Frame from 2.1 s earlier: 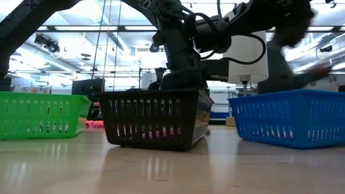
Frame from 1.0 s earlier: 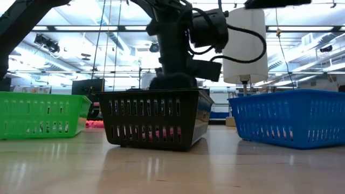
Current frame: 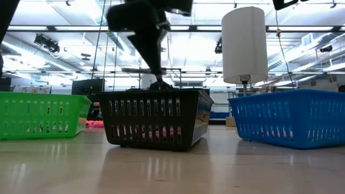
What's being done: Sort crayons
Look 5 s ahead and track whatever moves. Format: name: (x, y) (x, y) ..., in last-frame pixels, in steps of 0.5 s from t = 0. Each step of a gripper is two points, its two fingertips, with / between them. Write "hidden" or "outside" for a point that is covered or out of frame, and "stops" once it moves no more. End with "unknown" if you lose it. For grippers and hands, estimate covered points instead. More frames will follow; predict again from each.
gray crayon: (143, 71) (100, 50) (78, 34) (61, 71) (58, 84) hidden hidden hidden hidden hidden hidden
robot's left gripper: (159, 74)/(159, 74) (118, 55)/(117, 56) (91, 38)/(90, 38) (69, 75)/(68, 75) (64, 95)/(63, 96) (56, 118)/(53, 119) (61, 116)/(50, 120) (81, 86)/(69, 90) (125, 69)/(115, 73) (147, 60)/(139, 63) (140, 73)/(134, 76)
robot's right gripper: outside outside outside outside outside outside outside outside outside (244, 58)/(240, 59) (239, 95)/(235, 95)

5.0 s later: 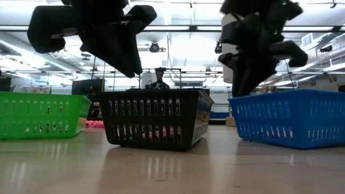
robot's left gripper: (140, 73)/(134, 76) (138, 72)/(131, 75) (124, 86)/(117, 89) (128, 84)/(122, 89) (126, 83)/(119, 88) (130, 72)/(125, 76) (132, 69)/(127, 73) (132, 69)/(128, 73) (142, 52)/(138, 57) (141, 54)/(136, 58) (139, 55)/(134, 60)
robot's right gripper: (239, 95)/(235, 95) (244, 116)/(236, 115) (243, 129)/(234, 128) (235, 131)/(233, 131) (231, 129)/(229, 129) (221, 99)/(220, 99) (238, 61)/(236, 61) (288, 46)/(286, 46) outside outside outside

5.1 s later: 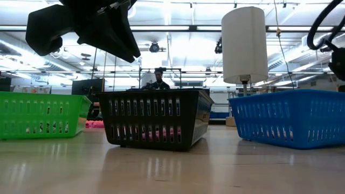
pink crayon: hidden hidden hidden hidden hidden hidden hidden (251, 136) (238, 127) (220, 104) (198, 79)
blue plastic basket: (294, 119) (294, 119) (294, 119) (294, 119) (294, 119) (295, 119) (299, 119) (302, 119) stops
robot's left gripper: (139, 56)/(134, 60) (137, 57)/(133, 61) (138, 57)/(133, 61) (140, 58)/(135, 62) (140, 59)/(136, 63) (139, 59)/(135, 64) (137, 61)/(133, 65) (137, 61)/(132, 65) (135, 61)/(130, 65) (129, 54)/(124, 58) (119, 37)/(115, 39)
robot's right gripper: outside outside outside (314, 83)/(311, 86) (272, 99)/(266, 100) (250, 116)/(240, 116) (256, 129)/(243, 128) (251, 137)/(246, 137) (246, 133)/(245, 133) (224, 108)/(223, 108) (197, 75)/(196, 75)

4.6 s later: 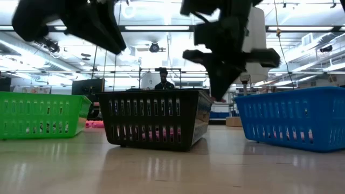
pink crayon: (217, 99) (193, 74) (173, 58) (169, 73) (166, 89) hidden hidden hidden hidden hidden hidden
robot's left gripper: (124, 51)/(120, 55) (118, 37)/(114, 39) (118, 36)/(114, 39) (119, 36)/(115, 38) (117, 38)/(112, 41) (114, 10)/(111, 10) (112, 6)/(110, 6) (105, 23)/(104, 22) (102, 45)/(102, 45) (100, 55)/(100, 55) (101, 56)/(100, 56)
robot's right gripper: (219, 102)/(217, 102) (193, 68)/(191, 68) (177, 62)/(175, 62) (178, 94)/(174, 94) (181, 86)/(171, 85) (194, 25)/(188, 27) outside (257, 2)/(256, 5) (263, 17)/(263, 20) (267, 31)/(268, 34) (268, 28)/(269, 32)

